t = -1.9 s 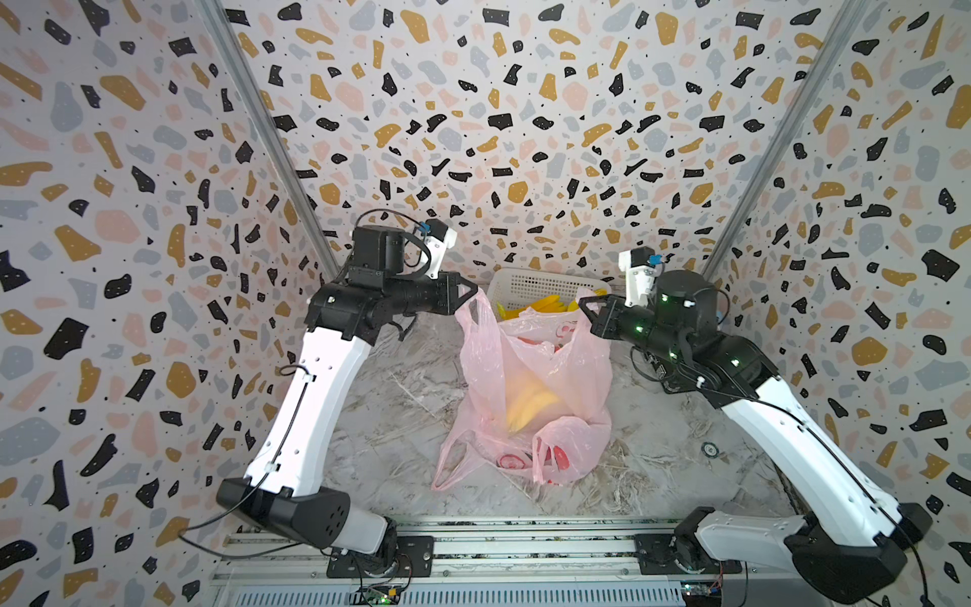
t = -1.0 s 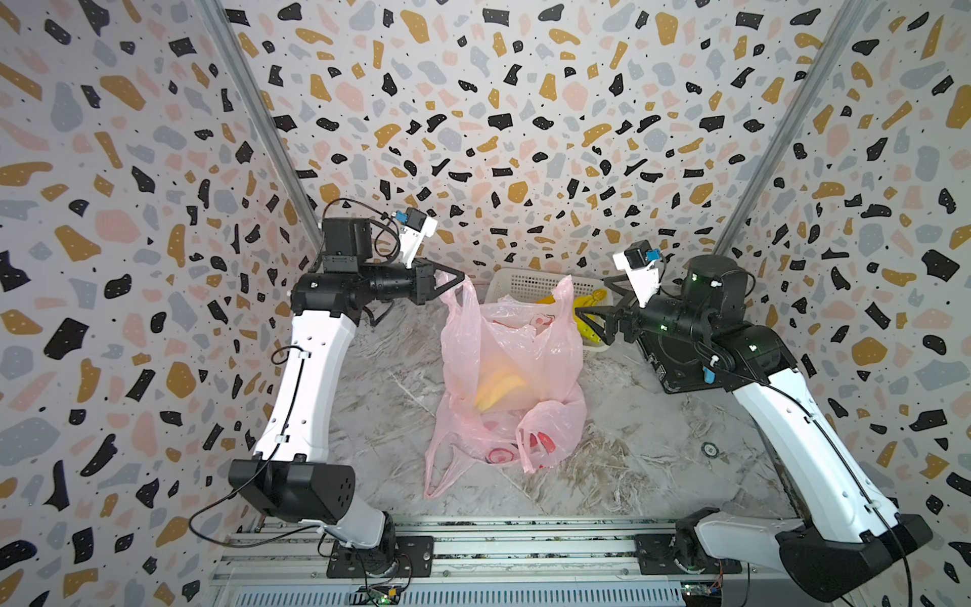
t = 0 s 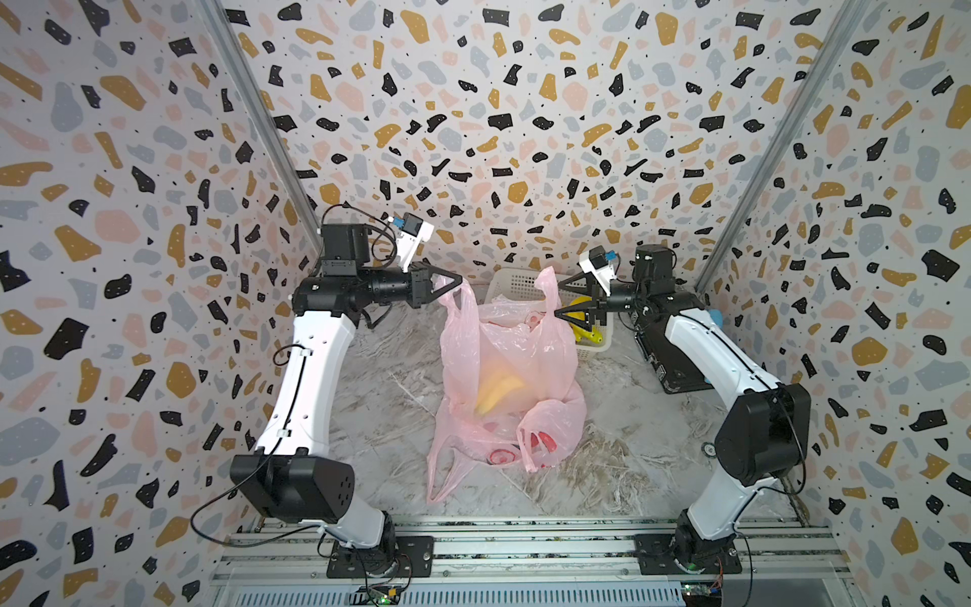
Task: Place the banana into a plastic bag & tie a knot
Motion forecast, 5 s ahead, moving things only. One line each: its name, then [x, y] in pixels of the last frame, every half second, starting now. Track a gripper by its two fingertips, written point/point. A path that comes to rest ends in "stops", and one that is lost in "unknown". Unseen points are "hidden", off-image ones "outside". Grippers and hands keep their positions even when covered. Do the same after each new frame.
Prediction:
pink plastic bag: [508, 354] [507, 352] [517, 348] [525, 344] [526, 344] [526, 344] [526, 344] [512, 330] [498, 371] [497, 390] [517, 370]
yellow banana: [498, 390] [498, 390] [511, 387] [517, 385] [517, 385] [517, 385] [516, 385] [494, 370] [482, 397] [482, 412] [497, 403]
robot's left gripper: [462, 280]/[462, 280] [457, 275]/[464, 278] [387, 294]/[427, 291] [423, 341]/[458, 341] [461, 307]/[493, 317] [457, 297]/[491, 306] [474, 298]/[481, 300] [473, 279]/[474, 279] [476, 333]/[477, 333] [473, 345]/[474, 345] [495, 324]/[495, 324]
robot's right gripper: [554, 313]/[558, 286] [543, 292]/[543, 292] [557, 282]/[557, 282] [561, 289]/[561, 289] [562, 289]/[562, 289] [560, 291]/[560, 291] [559, 292]/[559, 292] [566, 284]/[567, 284] [555, 322]/[555, 322] [549, 334]/[549, 333] [568, 314]/[568, 313]

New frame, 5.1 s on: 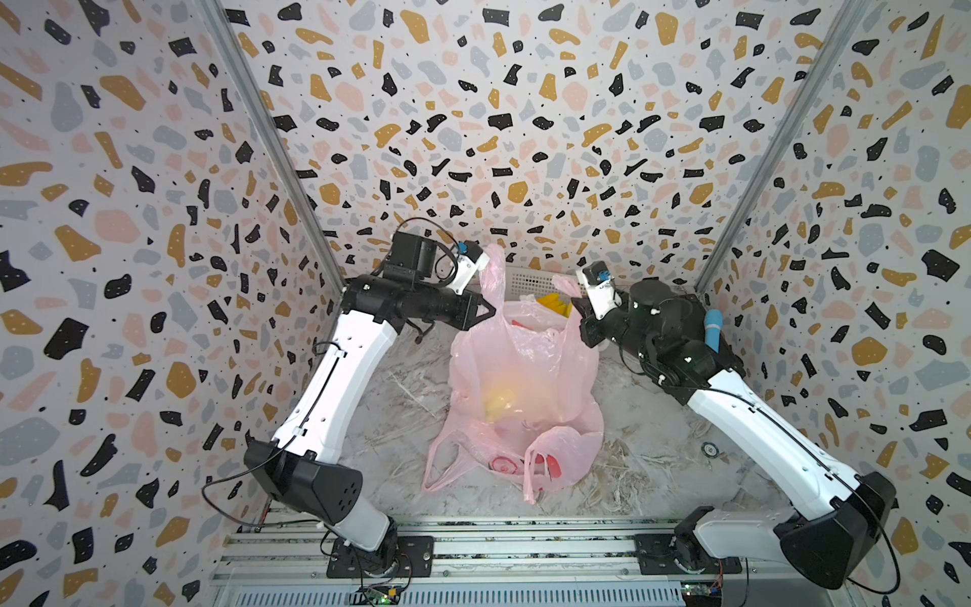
pink plastic bag: [522, 364] [515, 390] [511, 401] [514, 404] [516, 407] [516, 406] [516, 406] [520, 398] [525, 409] stops
yellow banana: [501, 401] [494, 409] [493, 414] [505, 411] [513, 410] [513, 410] [513, 410] [504, 414] [517, 426] [526, 431] [528, 429]
robot's left gripper: [495, 314]/[496, 314] [489, 329]/[490, 330] [496, 365]/[497, 365] [506, 374]/[514, 384] [462, 358]/[497, 377] [466, 366]/[500, 385] [485, 356]/[514, 377] [510, 354]/[511, 354] [513, 347]/[514, 348] [517, 376]/[518, 376] [520, 376]/[526, 389]
robot's right gripper: [573, 300]/[574, 300] [580, 325]/[580, 325] [560, 358]/[561, 357] [552, 367]/[552, 366] [552, 365]/[552, 365] [551, 360]/[551, 359] [551, 359]/[551, 359] [558, 360]/[559, 360] [570, 336]/[570, 336] [542, 371]/[542, 370] [540, 385]/[540, 384]

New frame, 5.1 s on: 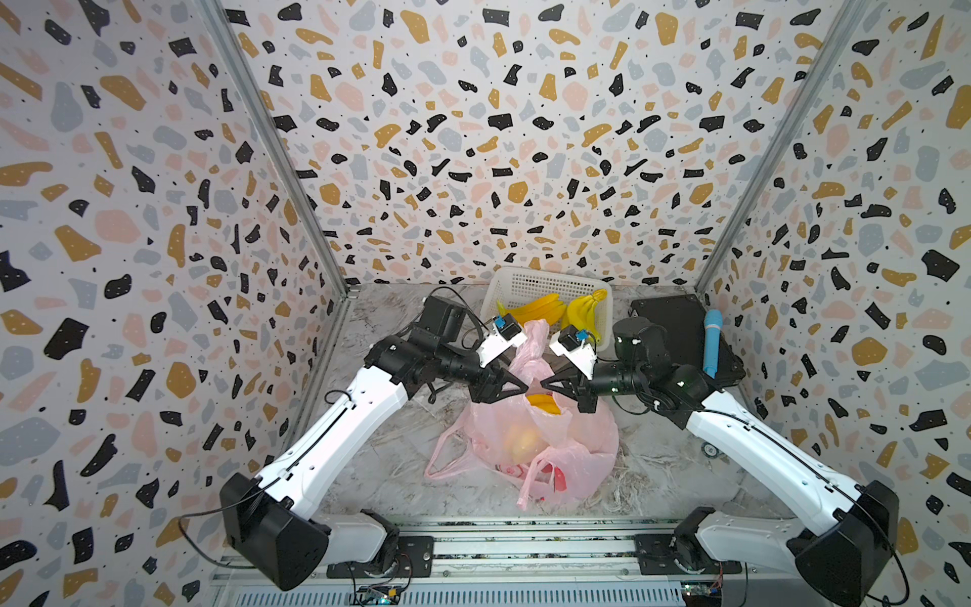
robot's left gripper: [520, 373]/[526, 389] [523, 371]/[533, 394] [534, 369]/[543, 392] [541, 374]/[543, 380] [542, 376]/[542, 377] [542, 376]/[542, 377] [549, 383]/[549, 383] [554, 386]/[554, 387] [546, 387]/[546, 387] stops
robot's right gripper: [541, 385]/[541, 384] [542, 388]/[542, 387] [547, 389]/[547, 388] [547, 386]/[547, 386] [551, 392]/[572, 362] [571, 336]/[598, 338] [567, 315]/[576, 324] [548, 330]/[550, 334] [541, 358]/[541, 355] [541, 378]/[544, 368] [538, 393]/[545, 377]

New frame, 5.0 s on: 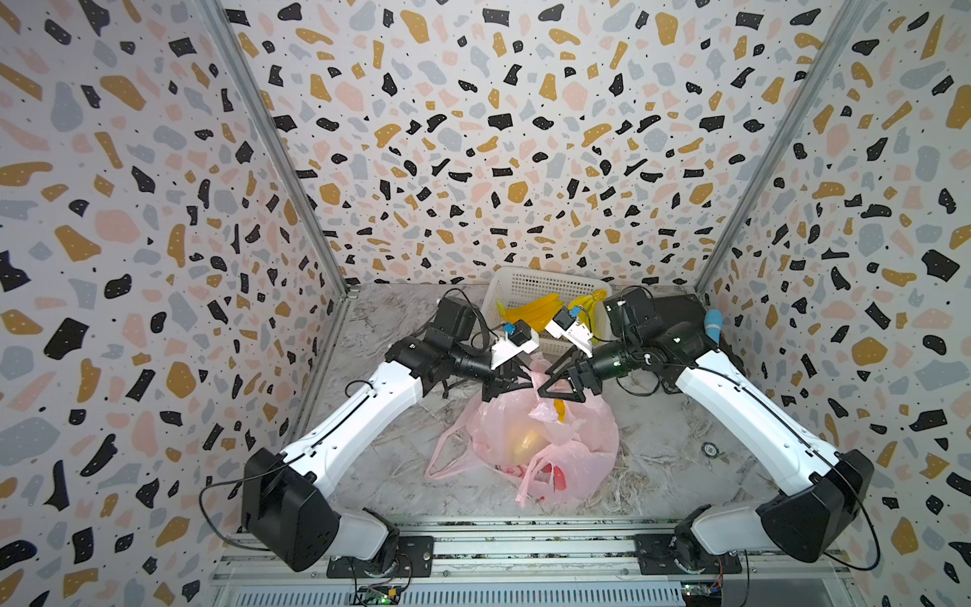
robot's left gripper: [540, 383]/[540, 383] [540, 382]/[540, 382] [538, 381]/[538, 381] [537, 381]/[537, 381] [531, 381]/[534, 394] [526, 389]/[534, 411] [529, 392]/[529, 392] [532, 400]/[533, 400] [537, 401]/[538, 402] [538, 400]/[541, 406] [505, 380]/[522, 406]
robot's right gripper: [538, 393]/[545, 377] [536, 401]/[545, 380] [531, 400]/[540, 382] [540, 388]/[540, 387] [551, 383]/[551, 382] [557, 381]/[557, 381] [561, 382]/[561, 382] [560, 370]/[560, 370] [553, 355]/[553, 355] [533, 338]/[534, 338] [534, 336]/[534, 336]

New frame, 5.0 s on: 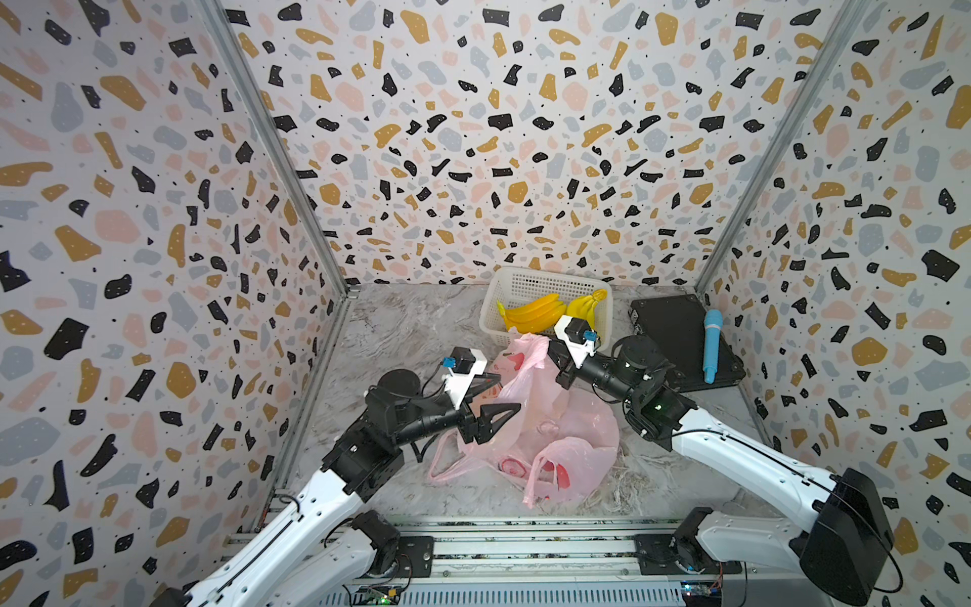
pink plastic bag: [520, 402] [525, 406] [509, 417] [515, 418] [513, 416] [513, 417] [510, 417] stops
yellow banana: [525, 420] [527, 424] [509, 437] [515, 440] [513, 437] [513, 437] [510, 437] stops
robot's left gripper: [501, 378]/[519, 404] [475, 351]/[507, 371] [501, 337]/[516, 354] [514, 343]/[519, 350] [513, 340]/[521, 351] [514, 345]/[515, 346] [509, 347]/[510, 347] stops
robot's right gripper: [535, 335]/[535, 335] [535, 330]/[535, 329] [526, 341]/[526, 340] [521, 341]/[521, 341] [521, 341]/[521, 340] [521, 341]/[521, 340] [519, 344]/[520, 342] [541, 367]/[547, 359] [525, 390]/[530, 383] [520, 379]/[526, 372] [517, 374]/[524, 368]

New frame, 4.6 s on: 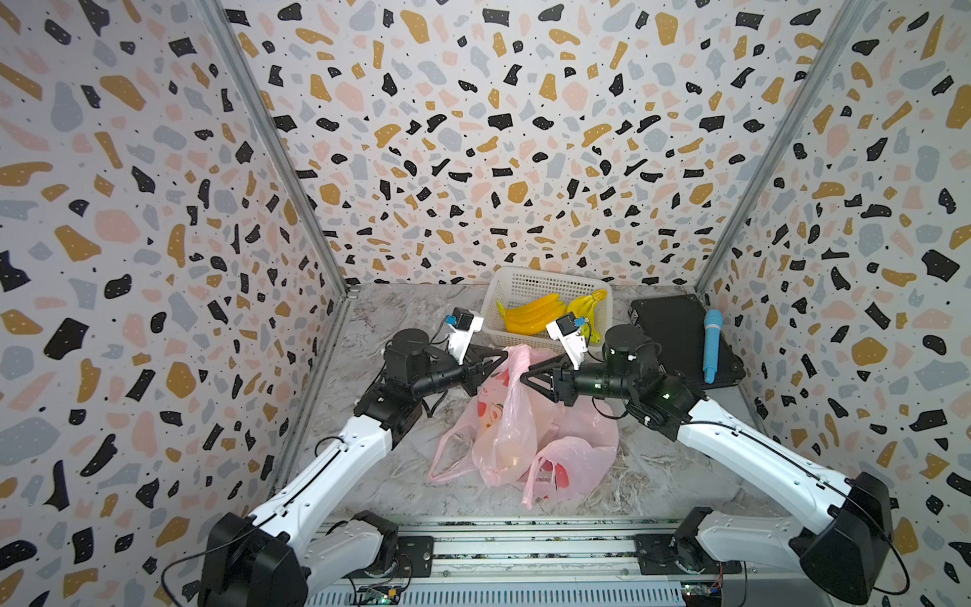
pink plastic bag: [505, 420] [505, 420] [507, 418] [516, 408] [537, 404] [534, 404] [524, 398] [486, 360] [449, 323] [428, 304] [431, 310]
yellow banana: [505, 442] [505, 442] [507, 439] [511, 429] [522, 413] [523, 417] [517, 413] [482, 378] [447, 343] [426, 325] [427, 329]
robot's left gripper: [505, 353]/[506, 354] [505, 353]/[506, 353] [505, 353]/[506, 353] [470, 337]/[470, 337] [426, 320]/[427, 320] [484, 351]/[507, 347] [488, 359]/[509, 352] [482, 341]/[482, 341] [409, 250]/[410, 250] [382, 267]/[385, 264] [345, 279]/[372, 258]
robot's right gripper: [520, 378]/[527, 372] [516, 373]/[523, 367] [522, 364]/[522, 364] [578, 380]/[579, 380] [622, 401]/[623, 401] [601, 393]/[601, 393] [597, 394]/[597, 395] [593, 385]/[594, 385] [521, 316]/[521, 316] [469, 323]/[469, 323] [476, 328]/[498, 323]

